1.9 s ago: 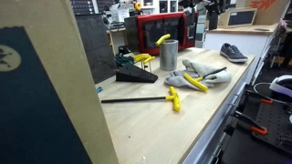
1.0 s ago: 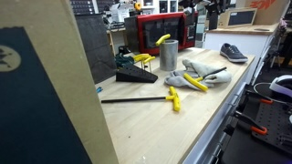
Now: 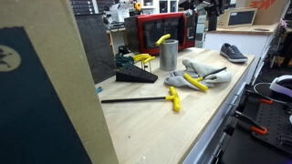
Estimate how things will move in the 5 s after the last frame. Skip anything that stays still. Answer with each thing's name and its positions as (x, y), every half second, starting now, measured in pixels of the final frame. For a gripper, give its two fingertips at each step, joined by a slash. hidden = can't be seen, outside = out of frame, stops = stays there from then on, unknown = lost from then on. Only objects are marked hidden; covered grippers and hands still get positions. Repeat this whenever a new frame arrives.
gripper: (210, 31)/(191, 28) (204, 39)/(189, 37) (196, 49)/(189, 54) (203, 56)/(203, 68) (213, 59)/(215, 72) (209, 57)/(212, 71) (198, 61)/(203, 78) (192, 69)/(195, 83) (184, 71)/(193, 82) (184, 77)/(197, 85) (195, 72)/(210, 80)

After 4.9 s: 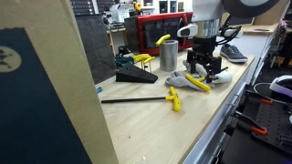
gripper: (193, 73)/(208, 82) (200, 69)/(215, 77) (200, 73)/(215, 82) (204, 73)/(216, 82) (203, 73)/(207, 83) (202, 78)/(198, 87) (200, 78)/(196, 84) (197, 81)/(196, 83) (199, 75)/(195, 81) (202, 73)/(193, 81) (196, 78)/(192, 82)

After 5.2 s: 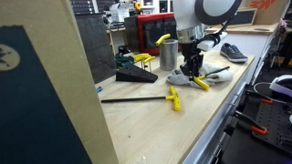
yellow T-handle hex key: (205, 78) (207, 73) (209, 68) (212, 72) (216, 81) (215, 87) stops
gripper: (196, 78)/(192, 82) (197, 72)/(192, 74) (197, 64)/(192, 65) (202, 71)/(197, 72) (206, 80)/(200, 81) (206, 80)/(195, 83) (207, 79)/(193, 84) (211, 85)/(195, 92) (219, 87)/(202, 95) (215, 82)/(198, 91) (210, 86)/(199, 91)

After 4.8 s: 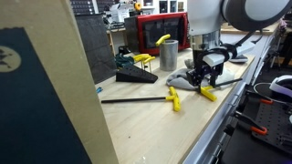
yellow T-handle hex key: (214, 89) (215, 88) (216, 88) stops
gripper: (211, 85)/(199, 91) (206, 88)/(200, 91) (203, 91)/(202, 91) (208, 90)/(197, 95) (215, 87)/(196, 95) (221, 85)/(203, 94) (219, 82)/(203, 92) (220, 85)/(205, 95) (221, 87)/(207, 97) (221, 87)/(208, 97) (218, 93)/(210, 100)

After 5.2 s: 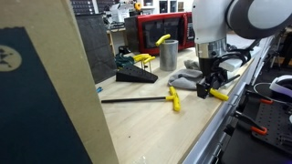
yellow T-handle hex key: (218, 88) (215, 86) (213, 85) (213, 85) (213, 85) (213, 85) (213, 85) (213, 85) (213, 85) (213, 85) (211, 87)
gripper: (215, 96)/(210, 100) (211, 99)/(211, 99) (210, 97)/(209, 97) (212, 87)/(204, 94) (222, 78)/(213, 89) (220, 75)/(212, 86) (216, 80)/(207, 91) (210, 78)/(201, 87) (203, 78)/(194, 88) (203, 86)/(194, 97) (201, 90)/(194, 98)

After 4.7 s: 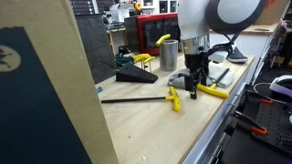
yellow T-handle hex key: (213, 85) (209, 88) (207, 90) (207, 90) (207, 90) (207, 90) (207, 90) (207, 90) (207, 89) (205, 89) (202, 91)
gripper: (203, 87)/(194, 98) (199, 92)/(194, 97) (198, 93)/(195, 96) (195, 87)/(191, 89) (194, 81)/(191, 82) (199, 86)/(192, 90) (201, 84)/(194, 91) (203, 88)/(197, 97) (198, 92)/(196, 96) (198, 93)/(195, 96) (190, 78)/(186, 78)

